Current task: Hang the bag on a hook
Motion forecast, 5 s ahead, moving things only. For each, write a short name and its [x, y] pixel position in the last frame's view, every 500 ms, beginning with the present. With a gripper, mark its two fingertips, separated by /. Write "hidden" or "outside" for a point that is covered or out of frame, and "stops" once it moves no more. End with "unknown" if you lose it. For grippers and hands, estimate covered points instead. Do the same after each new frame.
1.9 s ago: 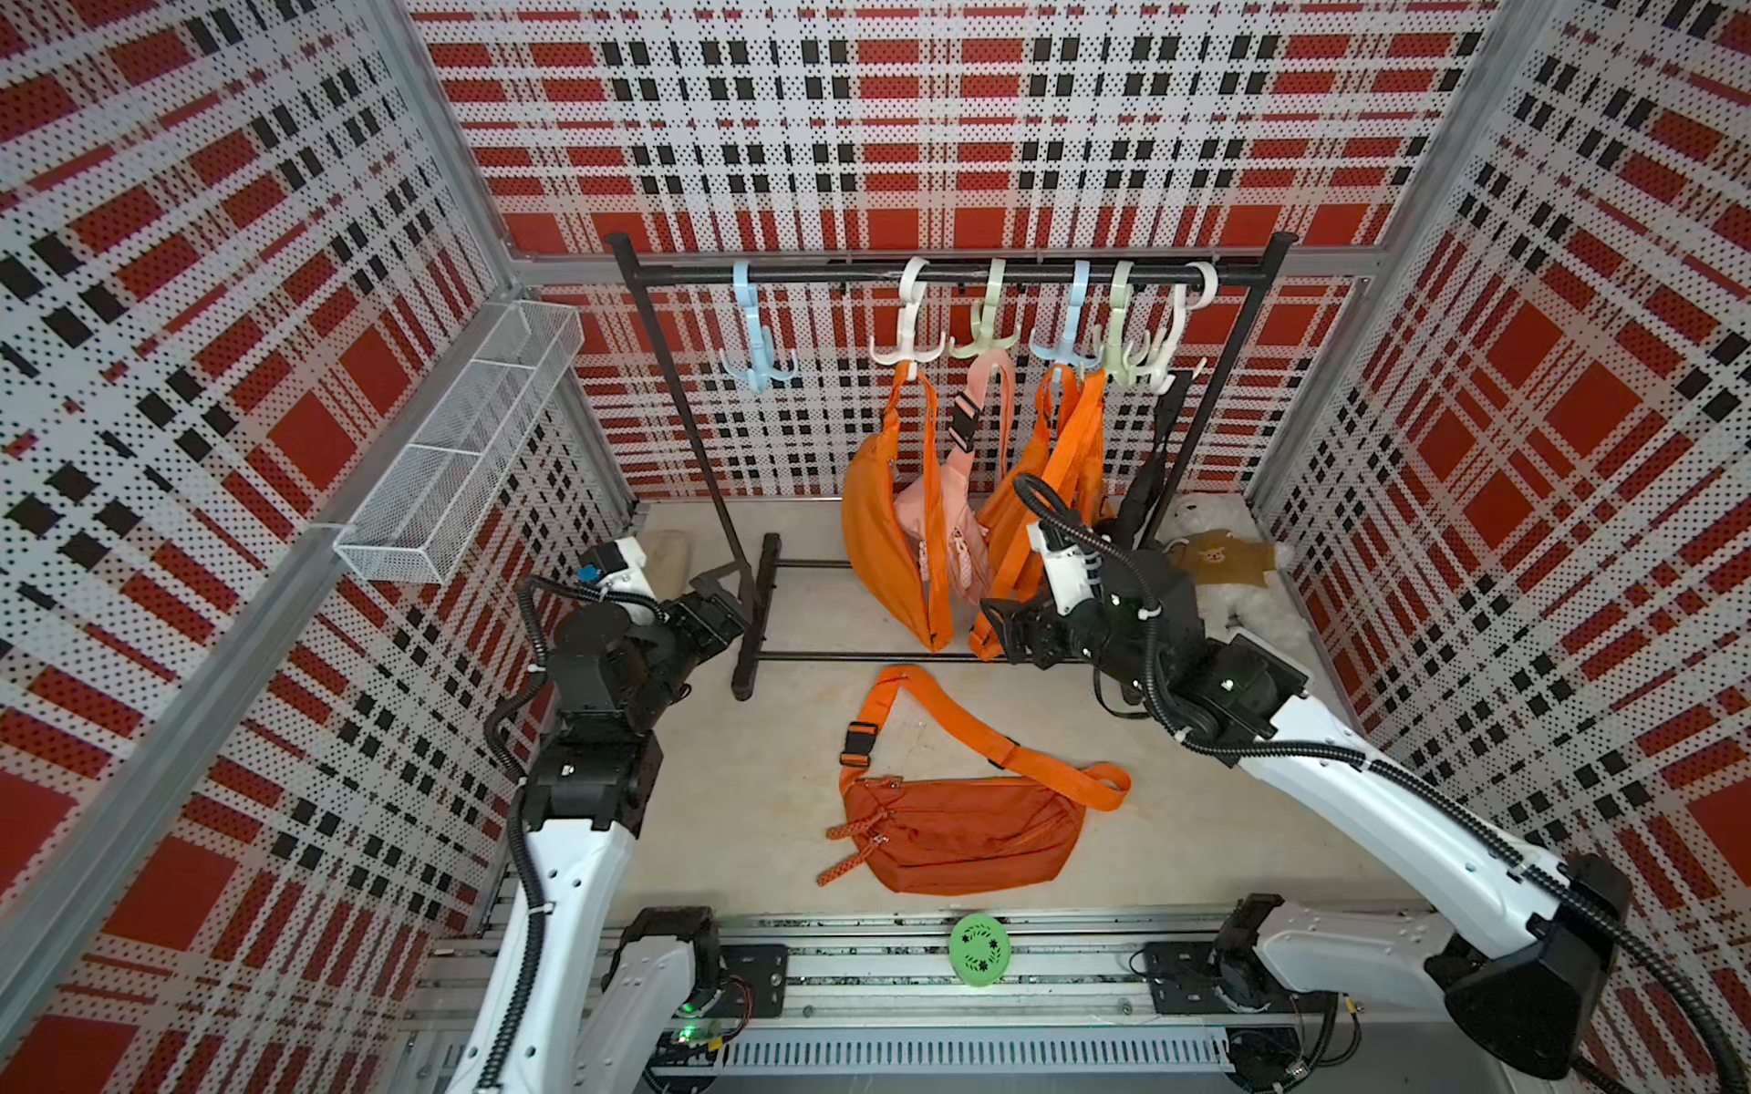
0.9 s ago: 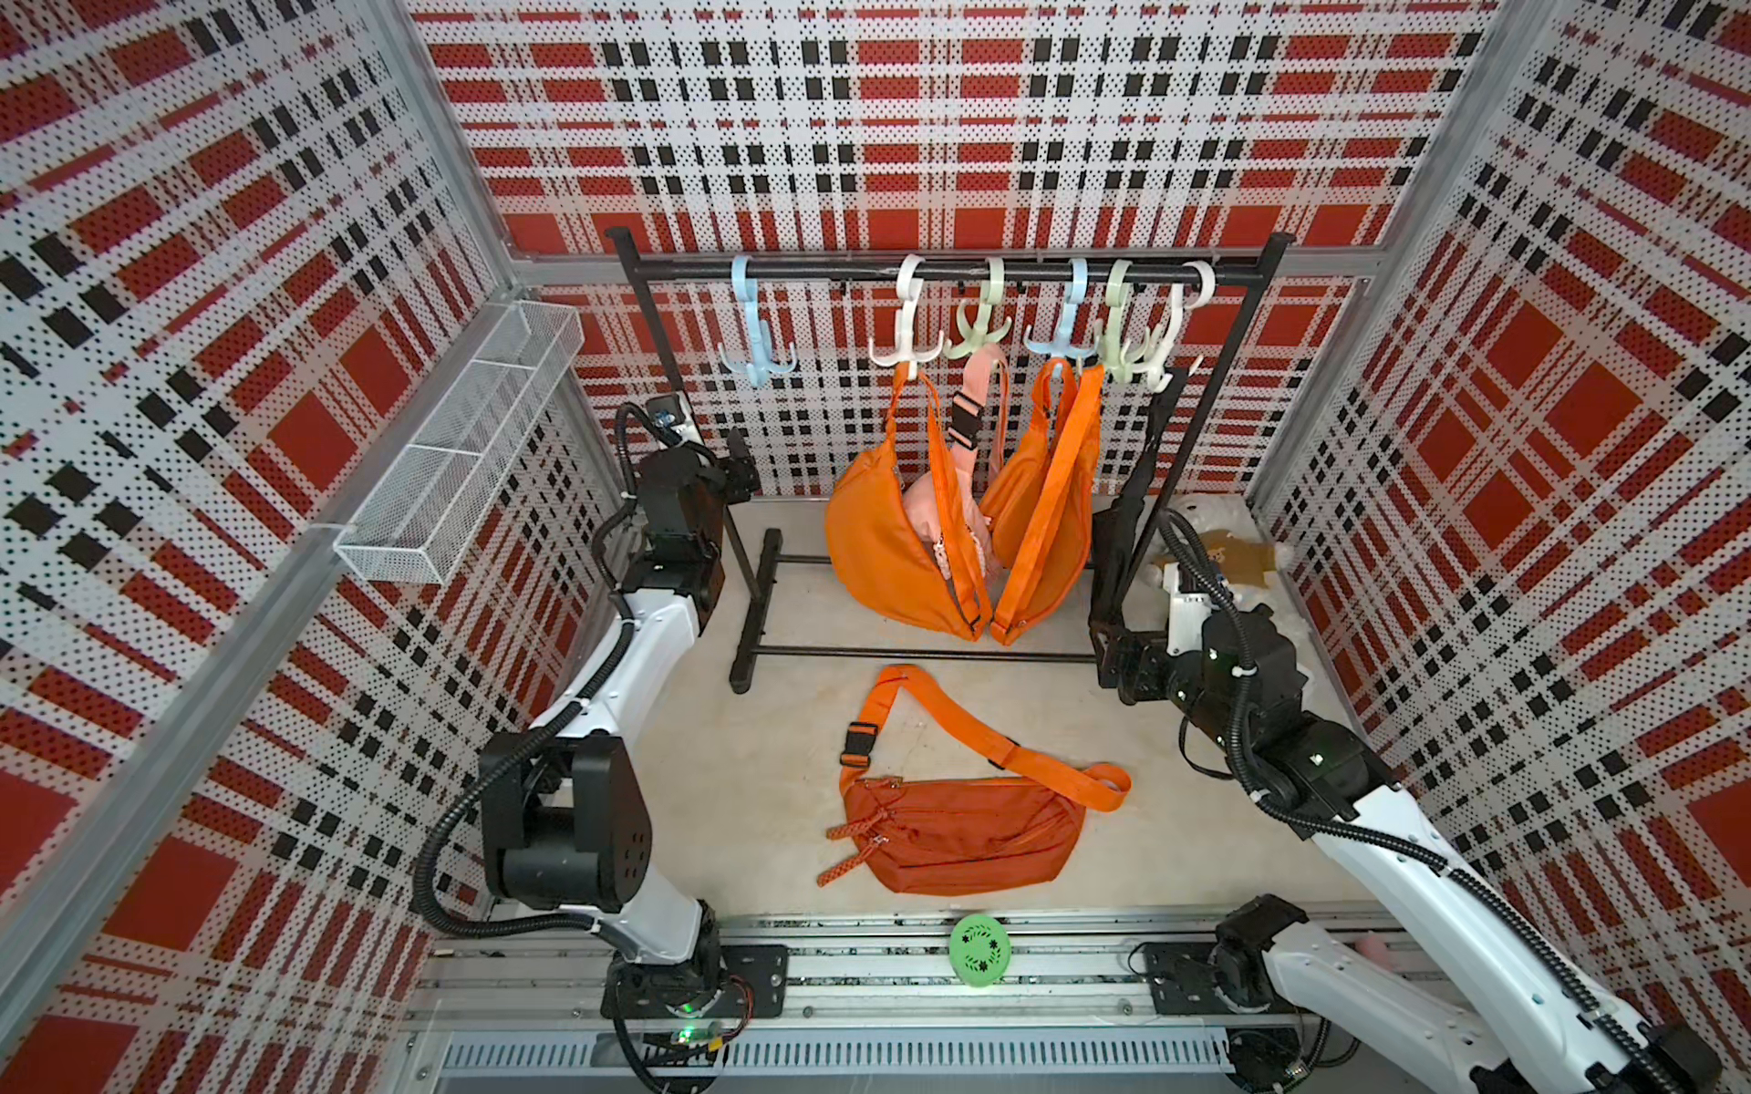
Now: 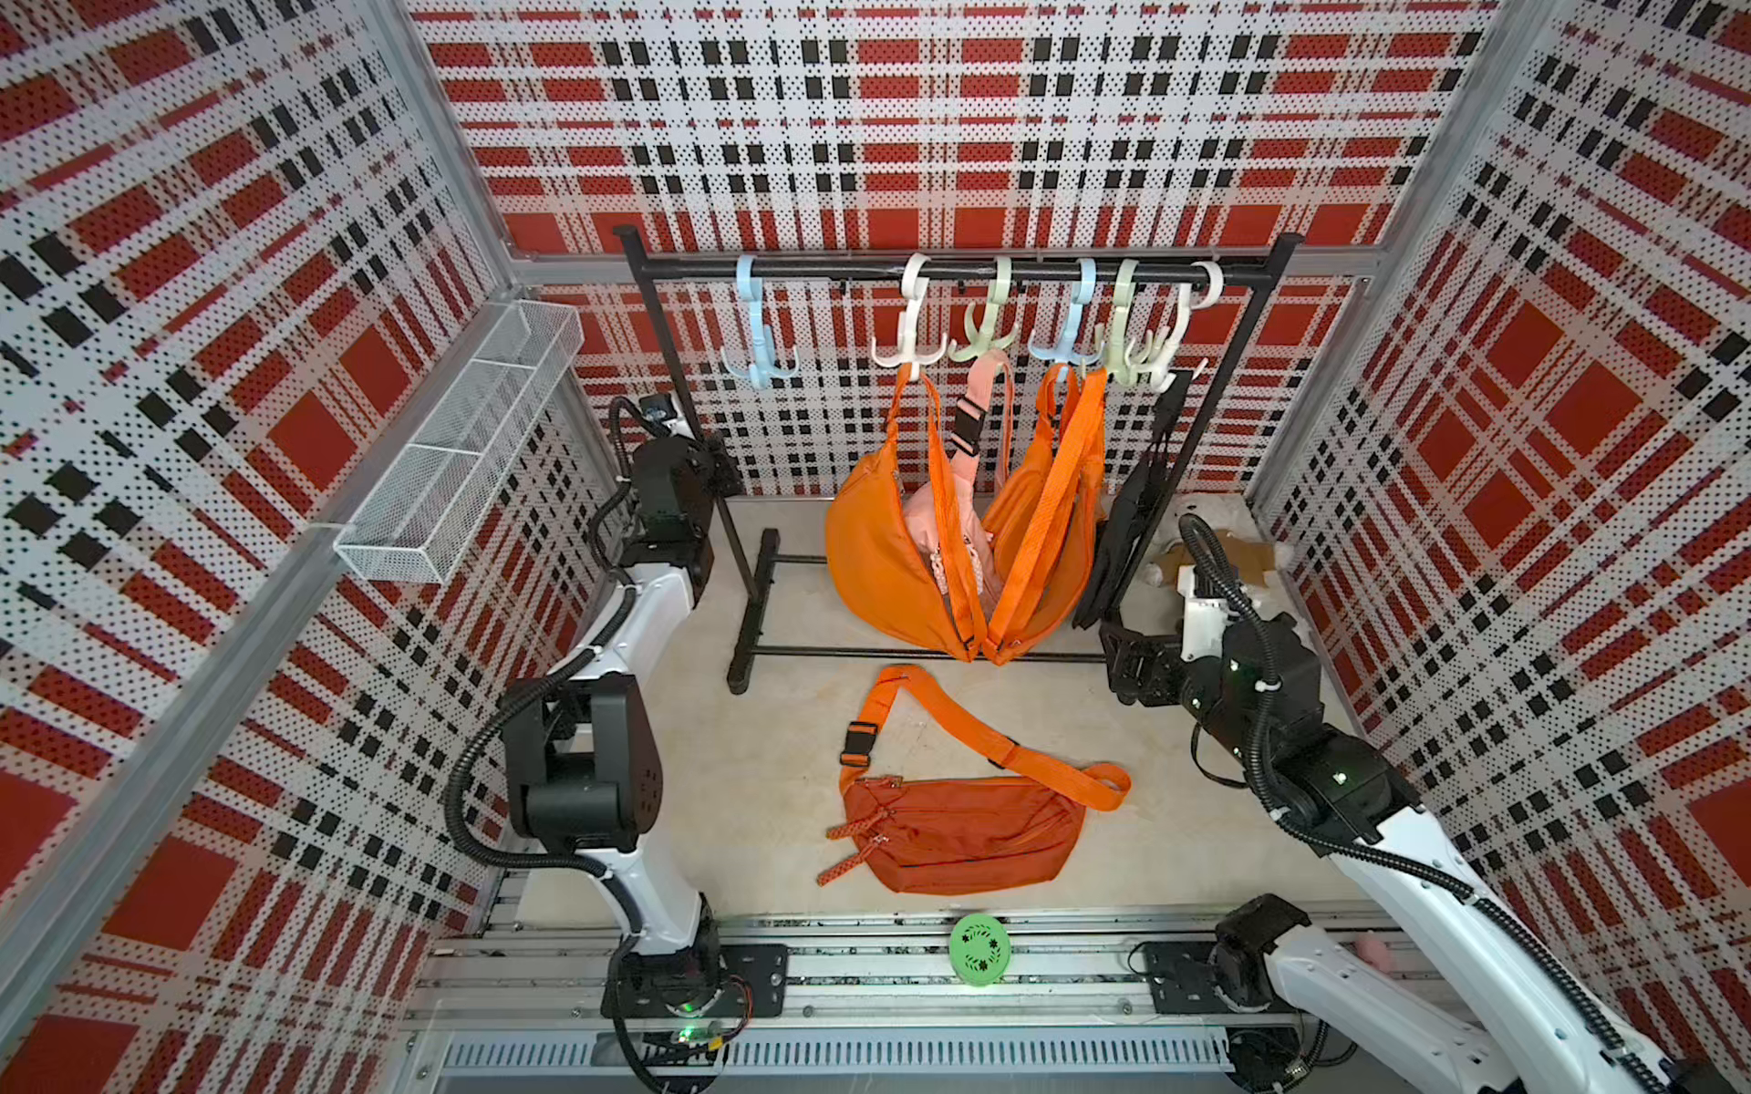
dark orange waist bag: [966, 810] [966, 810] [966, 810] [966, 810] [966, 810] [963, 788] [985, 785] [977, 782] [970, 780] [948, 769] [900, 745]
black rack with hooks and bags: [955, 462] [982, 468] [958, 495] [945, 503] stops
light blue hook: [758, 328] [793, 336] [780, 372] [762, 391] [750, 399] stops
robot's left gripper: [691, 440]/[720, 434] [700, 448]/[722, 442] [692, 492]/[714, 486] [681, 520]/[707, 511] [646, 552]/[723, 529] [629, 566]/[710, 541] [643, 565]/[727, 547] [869, 654]/[955, 689] [851, 628]/[928, 643] [867, 639]/[937, 642] [883, 645]/[908, 643]
robot's right gripper: [1104, 627]/[1176, 624] [1087, 643]/[1153, 632] [964, 793]/[1006, 734] [936, 883]/[962, 818] [927, 879]/[944, 839] [936, 841]/[937, 839] [965, 739]/[966, 737] [953, 676]/[954, 675] [935, 667]/[936, 665] [918, 672]/[919, 670] [898, 692]/[899, 690]

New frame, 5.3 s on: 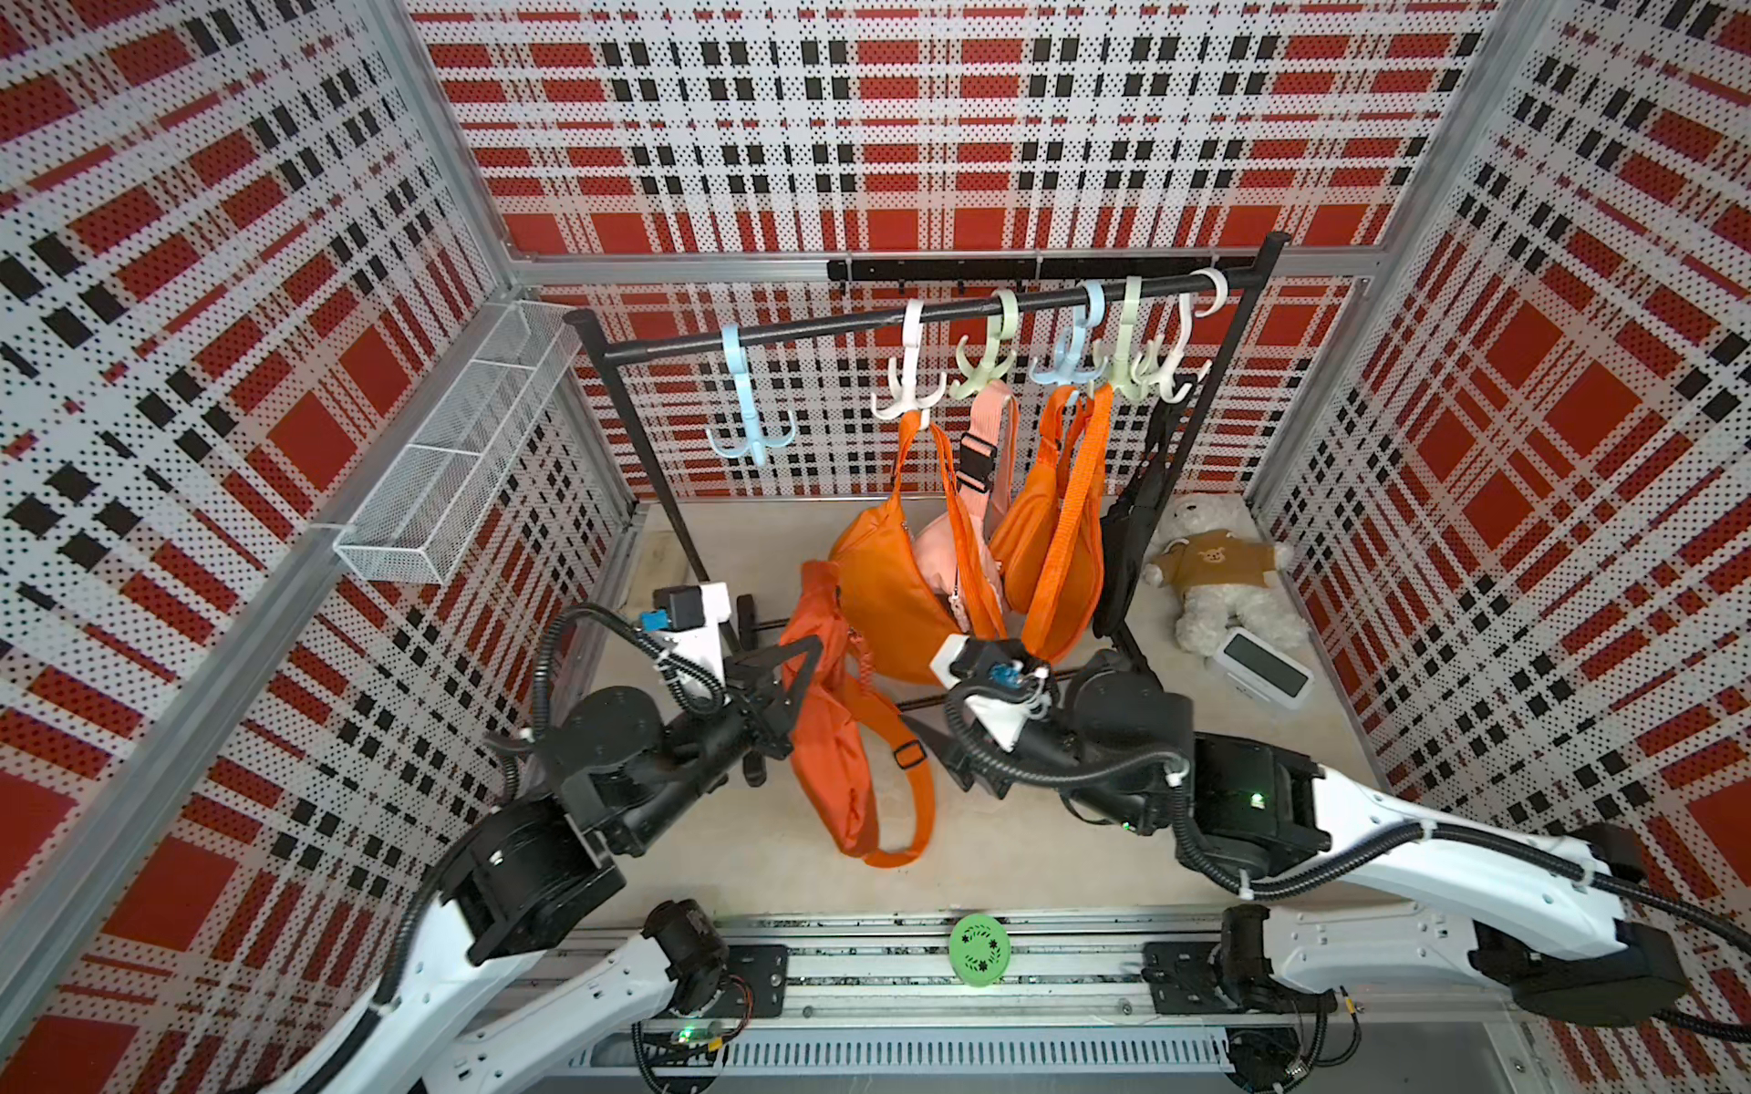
dark orange waist bag: [845, 719] [796, 728] [846, 763] [846, 762] [847, 764] [843, 772] [843, 777] [832, 756] [810, 692] [775, 646] [741, 604]
robot's left gripper: [817, 642]/[822, 642] [801, 682]/[804, 686] [817, 710]/[819, 717] [829, 705]/[830, 712] [813, 729]/[813, 737] [807, 739]/[806, 748] [805, 741]/[804, 751] [798, 735]/[798, 744] [774, 668]/[777, 673] [731, 624]/[736, 627] [709, 581]/[715, 584]
robot's right gripper: [904, 712]/[949, 646] [942, 676]/[997, 609] [958, 693]/[981, 626] [917, 732]/[927, 664] [890, 718]/[895, 652] [877, 717]/[867, 649] [852, 729]/[832, 660] [852, 684]/[851, 682] [898, 565]/[899, 564] [851, 518]/[852, 517] [839, 465]/[840, 464]

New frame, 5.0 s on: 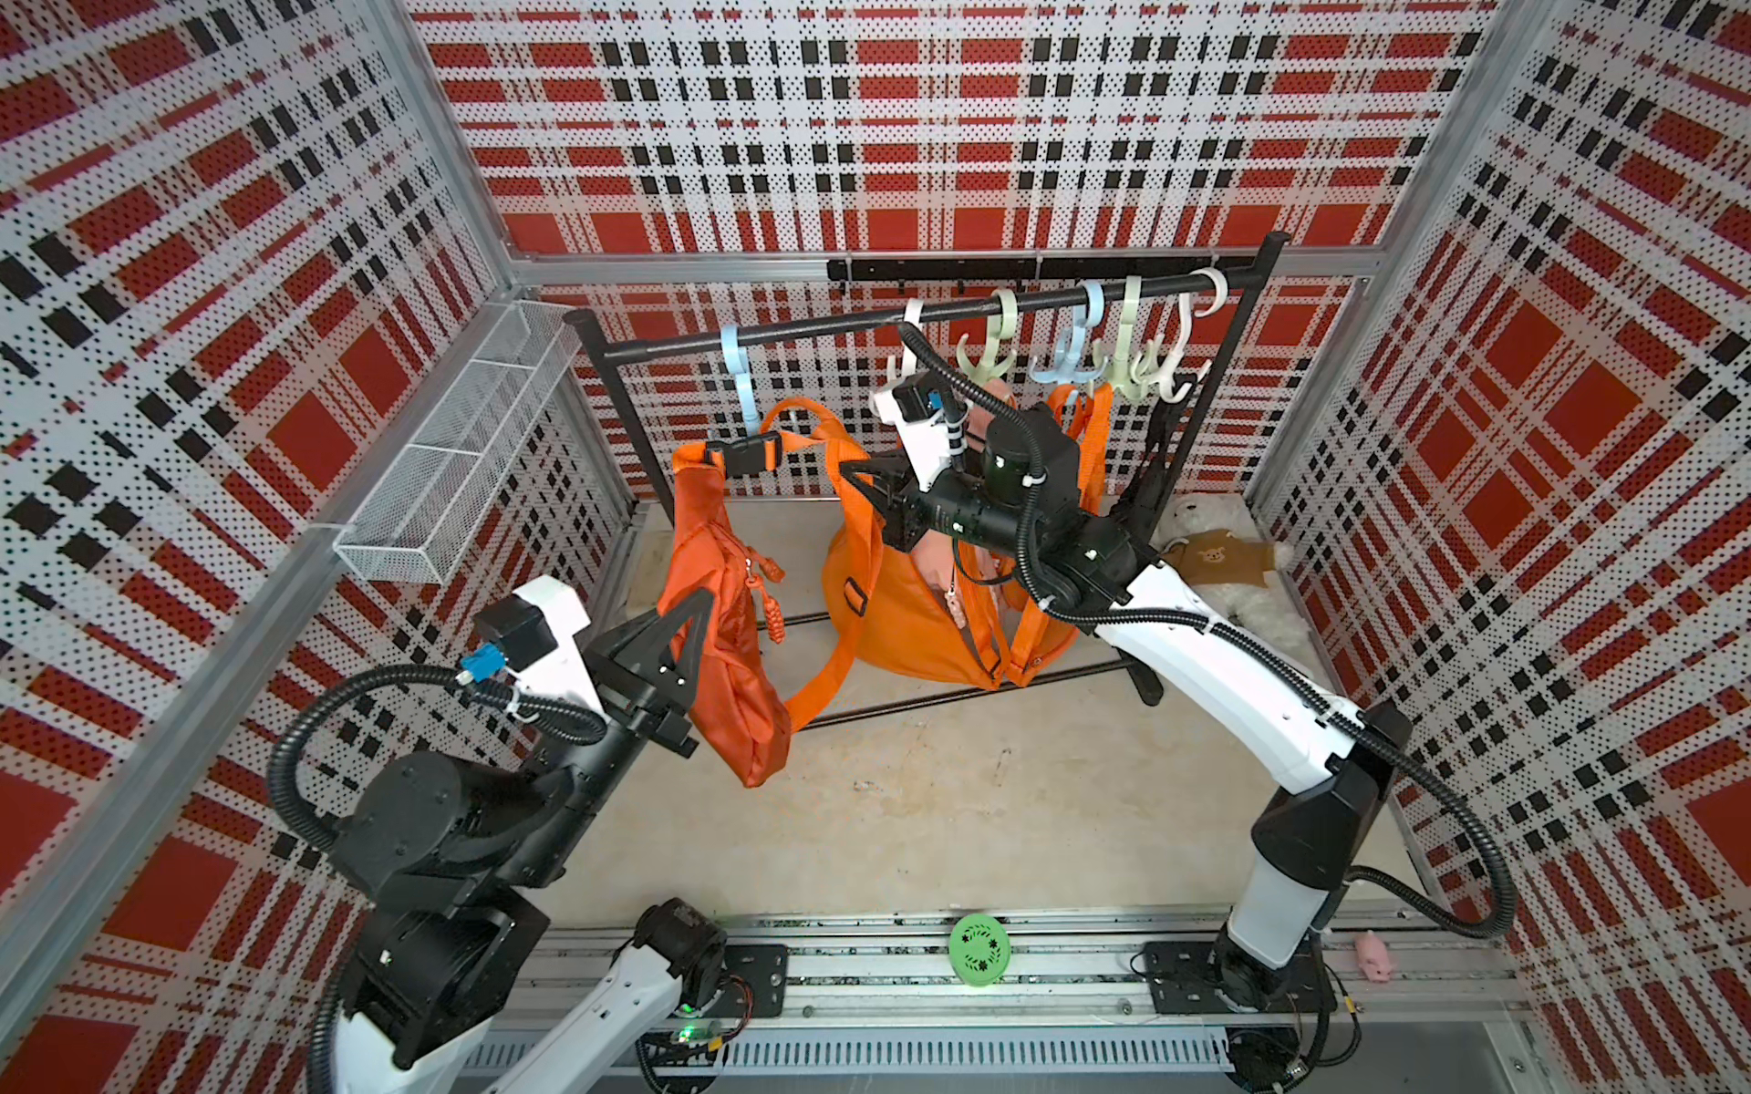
dark orange waist bag: [741, 604] [730, 591] [718, 594] [710, 596] [712, 590] [722, 588] [724, 598] [733, 612] [753, 603] [787, 544] [778, 558]
robot's left gripper: [707, 587]/[713, 589] [699, 564]/[705, 566] [670, 563]/[677, 564] [690, 560]/[697, 561] [682, 556]/[689, 557] [685, 545]/[692, 545] [681, 561]/[688, 562] [716, 589]/[721, 589] [718, 595]/[742, 594] [695, 612]/[773, 605] [734, 647]/[820, 653]
robot's right gripper: [841, 468]/[843, 466] [817, 464]/[819, 462] [781, 468]/[783, 466] [780, 466]/[782, 464] [782, 473]/[793, 462] [789, 420]/[803, 406] [767, 446]/[778, 434] [769, 462]/[777, 451] [789, 489]/[807, 470] [853, 507]/[916, 447] [991, 585]/[1066, 538]

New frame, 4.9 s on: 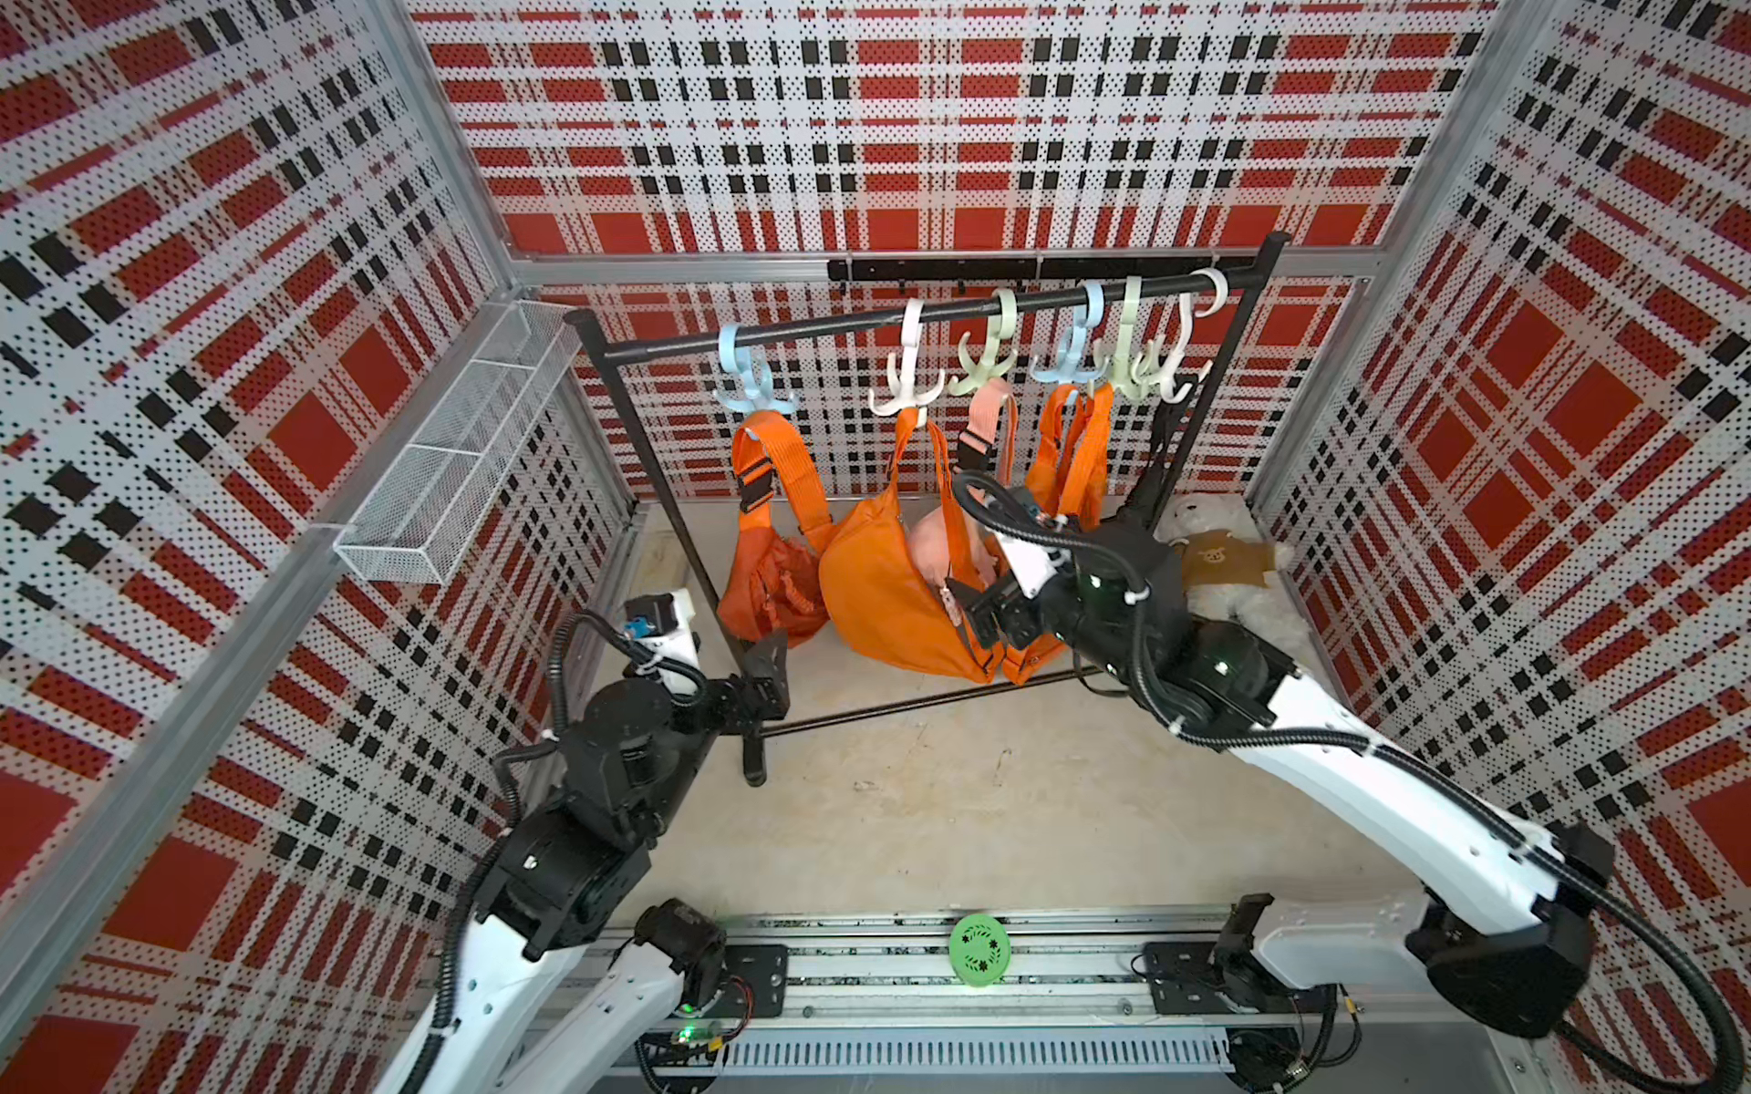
dark orange waist bag: [774, 552] [791, 580] [771, 574] [783, 577] [796, 569] [783, 574] [783, 577] [791, 578] [814, 582] [807, 573] [804, 569]
robot's left gripper: [705, 637]/[788, 634] [747, 665]/[831, 671] [675, 702]/[755, 687] [657, 725]/[733, 708] [617, 741]/[694, 705] [614, 730]/[689, 692] [623, 717]/[696, 681] [648, 692]/[719, 662] [724, 652]/[795, 655] [703, 624]/[773, 624] [717, 626]/[784, 630]
robot's right gripper: [950, 579]/[1019, 525] [1120, 645]/[1206, 634] [1151, 702]/[1230, 699] [1160, 695]/[1238, 699] [1164, 678]/[1241, 688] [1204, 648]/[1279, 674] [1151, 642]/[1223, 649] [1160, 628]/[1229, 635] [1157, 634]/[1226, 641] [1157, 634]/[1226, 642] [1143, 637]/[1211, 639]

